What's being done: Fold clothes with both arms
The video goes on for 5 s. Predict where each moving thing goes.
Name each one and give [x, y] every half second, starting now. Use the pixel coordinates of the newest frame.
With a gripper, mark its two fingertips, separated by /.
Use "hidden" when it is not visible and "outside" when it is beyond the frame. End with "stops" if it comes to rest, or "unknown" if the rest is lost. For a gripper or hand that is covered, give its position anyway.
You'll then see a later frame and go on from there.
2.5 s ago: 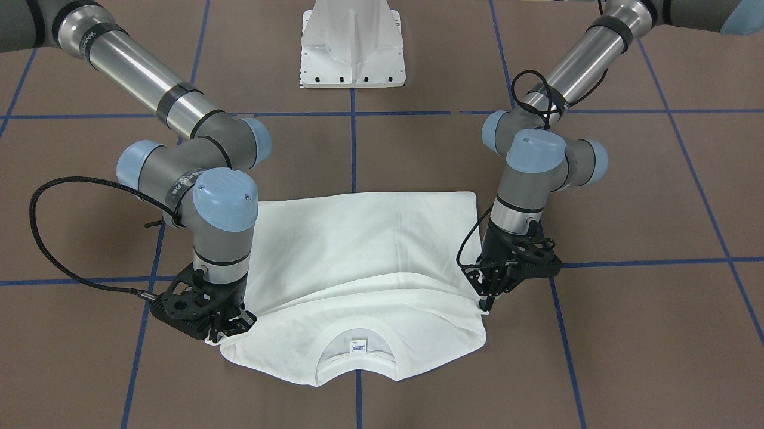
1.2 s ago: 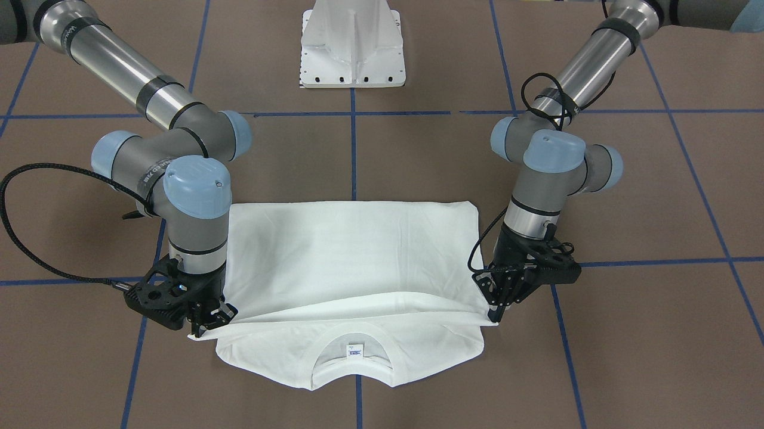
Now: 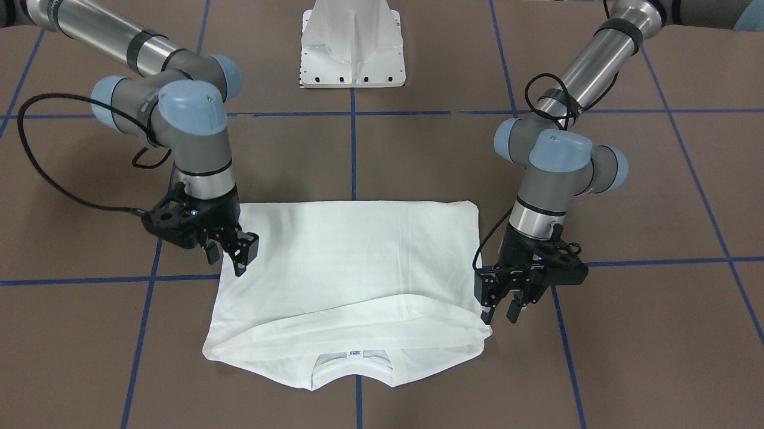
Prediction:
white T-shirt: [351, 290] [351, 290] [351, 290] [351, 290] [351, 290] [351, 289] [345, 278] [340, 267] [330, 243] [317, 211] [304, 180]
robot's left gripper: [509, 321]/[485, 322] [510, 321]/[486, 322] [510, 320]/[484, 321] [508, 320]/[483, 321] [508, 320]/[483, 321] [505, 319]/[480, 320] [506, 318]/[481, 319] [506, 318]/[481, 319] [507, 315]/[479, 316] [518, 299]/[477, 297] [493, 258]/[457, 254]
robot's right gripper: [239, 274]/[218, 264] [257, 227]/[232, 209] [241, 226]/[218, 207] [244, 224]/[220, 208] [243, 222]/[223, 204] [242, 218]/[228, 205] [237, 210]/[236, 210] [239, 179]/[239, 179] [260, 110]/[260, 109] [266, 52]/[265, 52] [280, 64]/[252, 55]

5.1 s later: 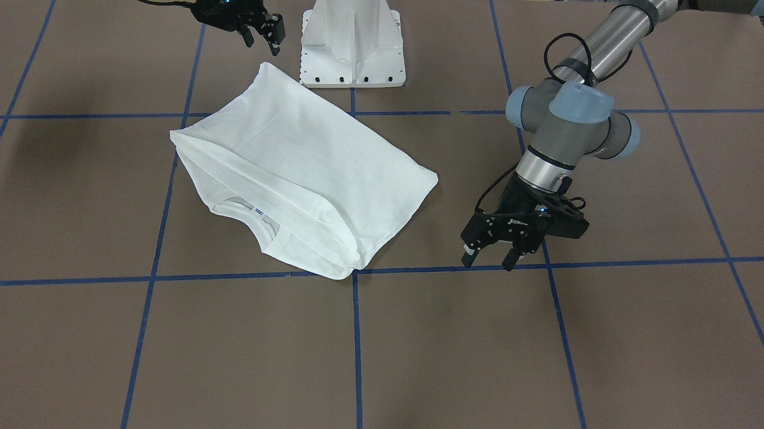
white T-shirt: [302, 175] [302, 175] [302, 175] [302, 175] [312, 184] [334, 205] [350, 228] [357, 250] [359, 255] stops
robot's left gripper: [485, 247]/[450, 244] [438, 180]/[411, 180] [431, 160]/[402, 163] [435, 162]/[408, 168] [421, 166]/[410, 169] [437, 197]/[437, 197] [461, 279]/[461, 280] [441, 330]/[440, 330] [445, 336]/[431, 338] [480, 300]/[461, 300] [505, 267]/[488, 265]
robot's right gripper: [282, 72]/[252, 62] [285, 131]/[254, 119] [281, 148]/[249, 134] [284, 150]/[252, 136] [284, 150]/[252, 136] [283, 151]/[251, 137] [283, 151]/[251, 137] [284, 151]/[252, 137] [292, 165]/[260, 151] [308, 195]/[268, 187] [343, 244]/[300, 239]

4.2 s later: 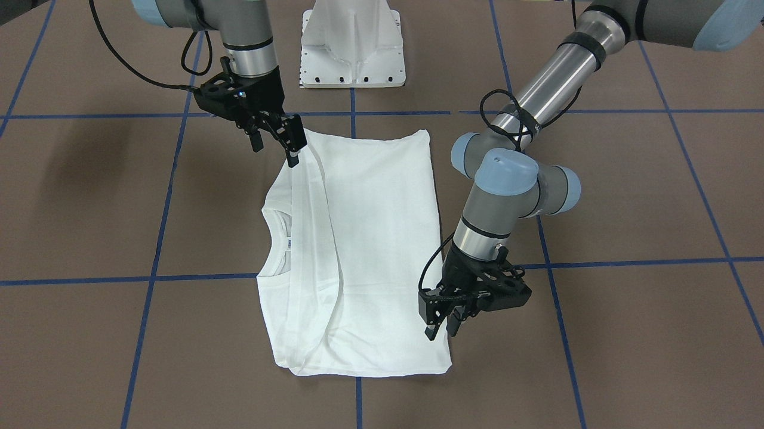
white T-shirt: [359, 257] [359, 257] [359, 257] [359, 257] [357, 258] [345, 259] [332, 260] stops
robot's left gripper: [458, 322]/[439, 324] [498, 277]/[480, 276] [507, 265]/[490, 264] [508, 265]/[490, 263] [508, 265]/[490, 263] [507, 263]/[489, 261] stops
robot's right gripper: [302, 179]/[266, 168] [328, 221]/[286, 213] [349, 262]/[305, 258] [347, 282]/[302, 280] [316, 292]/[271, 290] [262, 285]/[215, 285] [271, 262]/[222, 262] [299, 204]/[258, 195] [307, 160]/[278, 145] [314, 142]/[292, 125] [315, 146]/[294, 128]

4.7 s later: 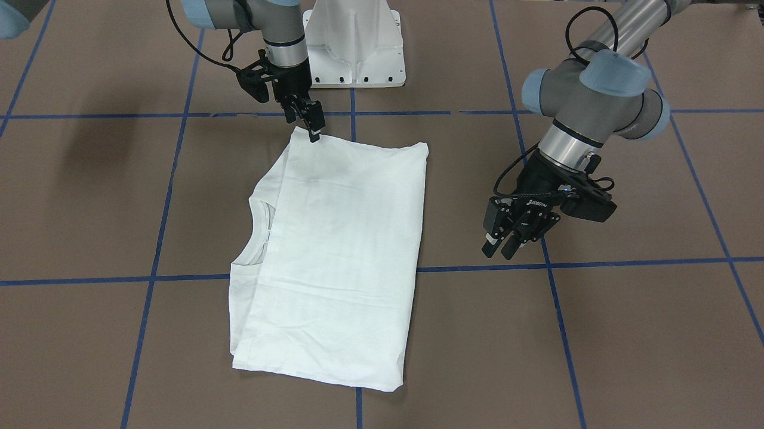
robot's left gripper: [504, 257]/[486, 255] [507, 257]/[489, 255] [507, 256]/[489, 254] [509, 255]/[491, 253] [512, 251]/[494, 249] [512, 249]/[494, 247] [509, 246]/[492, 244] [478, 220]/[461, 219] [427, 170]/[408, 170] [419, 142]/[399, 144] [413, 135]/[393, 136]
robot's right gripper: [315, 143]/[293, 125] [314, 146]/[295, 130] [310, 150]/[299, 140] [312, 152]/[300, 141] [311, 151]/[305, 146] [309, 147]/[308, 145] [300, 142]/[299, 141] [294, 137]/[293, 136] stops

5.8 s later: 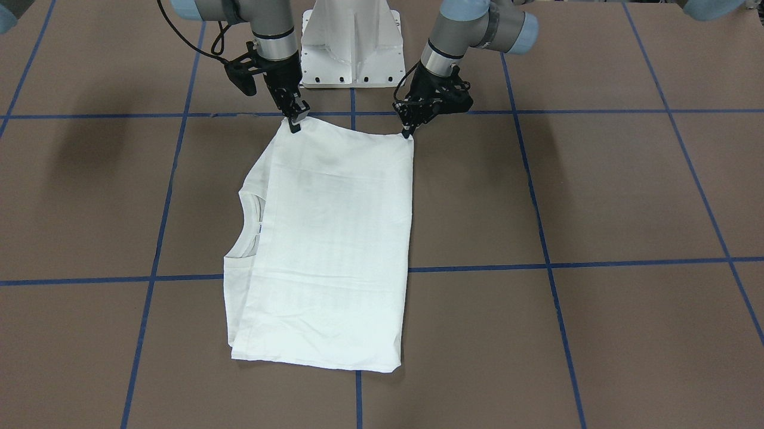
white T-shirt: [325, 248] [325, 239] [326, 229] [329, 191] [332, 192] [333, 212] [334, 232] [331, 239] stops
robot's left gripper: [405, 137]/[405, 137] [400, 128]/[399, 128] [387, 90]/[387, 90] [378, 50]/[377, 50] [381, 85]/[381, 85] [393, 145]/[392, 145] [403, 201]/[403, 201] [443, 266]/[425, 269] [491, 282]/[451, 287] [565, 273]/[520, 266] [706, 257]/[653, 239]
robot's right gripper: [296, 133]/[295, 132] [297, 130]/[296, 129] [297, 110]/[296, 109] [280, 86]/[279, 85] [285, 108]/[283, 107] [284, 166]/[282, 165] [289, 230]/[287, 229] [283, 309]/[260, 297] [192, 356]/[143, 339] [44, 353]/outside outside

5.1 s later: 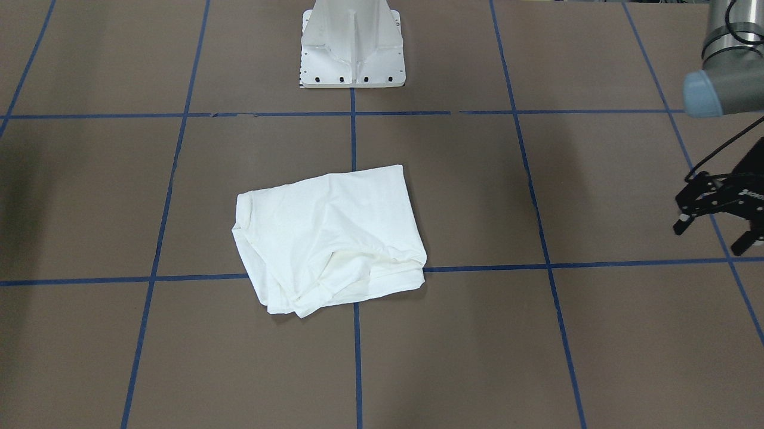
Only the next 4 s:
robot's left gripper: [726, 254]/[673, 234] outside outside outside outside outside outside outside outside

